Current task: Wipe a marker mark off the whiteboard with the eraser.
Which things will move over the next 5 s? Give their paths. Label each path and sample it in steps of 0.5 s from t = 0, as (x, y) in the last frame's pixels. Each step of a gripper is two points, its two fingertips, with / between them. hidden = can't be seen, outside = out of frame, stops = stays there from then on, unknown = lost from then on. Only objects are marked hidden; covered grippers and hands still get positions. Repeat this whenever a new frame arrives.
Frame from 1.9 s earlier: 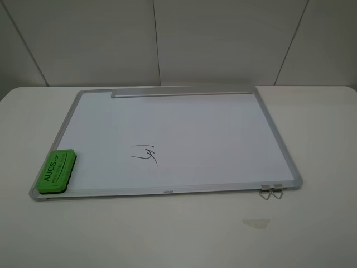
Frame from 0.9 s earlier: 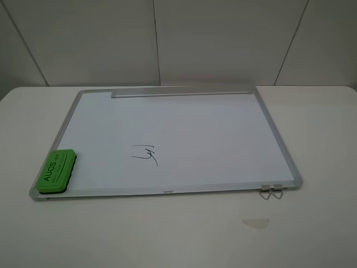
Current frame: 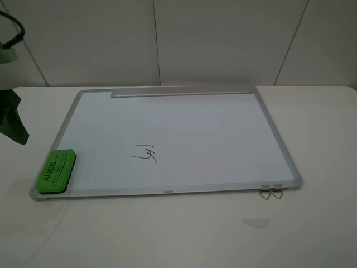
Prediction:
green whiteboard eraser: (56, 171) (56, 171) (56, 171) (57, 171) (57, 172) (57, 165) (73, 130) (126, 130) (149, 154) (150, 160) (147, 158)
black robot gripper: (0, 150)/(24, 144) (13, 158)/(51, 152) (34, 164)/(71, 160) (39, 171)/(73, 167) (43, 173)/(74, 171) (44, 166)/(74, 164) (61, 128)/(90, 131) (115, 125)/(140, 134) (139, 149)/(161, 159) (140, 154)/(162, 166) (138, 151)/(158, 165)

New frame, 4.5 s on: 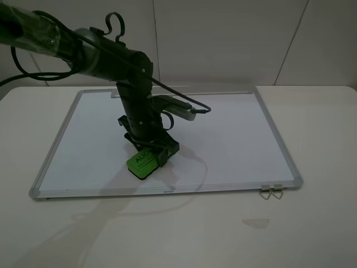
green whiteboard eraser: (150, 160) (147, 158) (146, 155) (145, 151) (150, 151) (167, 158) (143, 137) (156, 149) (155, 148) (139, 135) (161, 148)
black robot gripper: (140, 154)/(162, 166) (138, 151)/(158, 165) (137, 148)/(156, 163) (136, 145)/(155, 158) (142, 145)/(161, 158) (158, 151)/(178, 165) (134, 132)/(153, 142) (147, 142)/(165, 156) (146, 141)/(165, 154) (131, 130)/(150, 140) (153, 141)/(169, 155)

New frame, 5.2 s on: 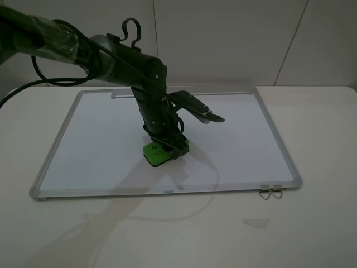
green whiteboard eraser: (166, 151) (151, 139) (153, 141) (168, 153) (178, 155) (174, 144) (161, 136) (149, 138) (150, 136) (166, 130) (160, 134)
black robot gripper: (159, 144)/(175, 159) (143, 133)/(160, 145) (145, 135)/(162, 149) (163, 147)/(175, 164) (173, 149)/(185, 167) (168, 139)/(182, 155) (153, 132)/(168, 146) (142, 134)/(161, 147) (143, 132)/(160, 145) (159, 125)/(174, 139) (153, 129)/(169, 142)

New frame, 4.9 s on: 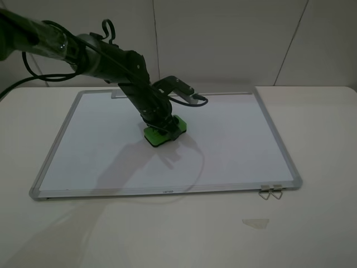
green whiteboard eraser: (165, 131) (135, 147) (74, 136) (54, 174) stops
black robot gripper: (158, 126)/(174, 140) (126, 142)/(146, 153) (63, 135)/(90, 138) (42, 173)/(71, 171) (41, 178)/(71, 176) (36, 173)/(72, 169) (16, 164)/(42, 160) (0, 157)/(16, 152) outside outside outside

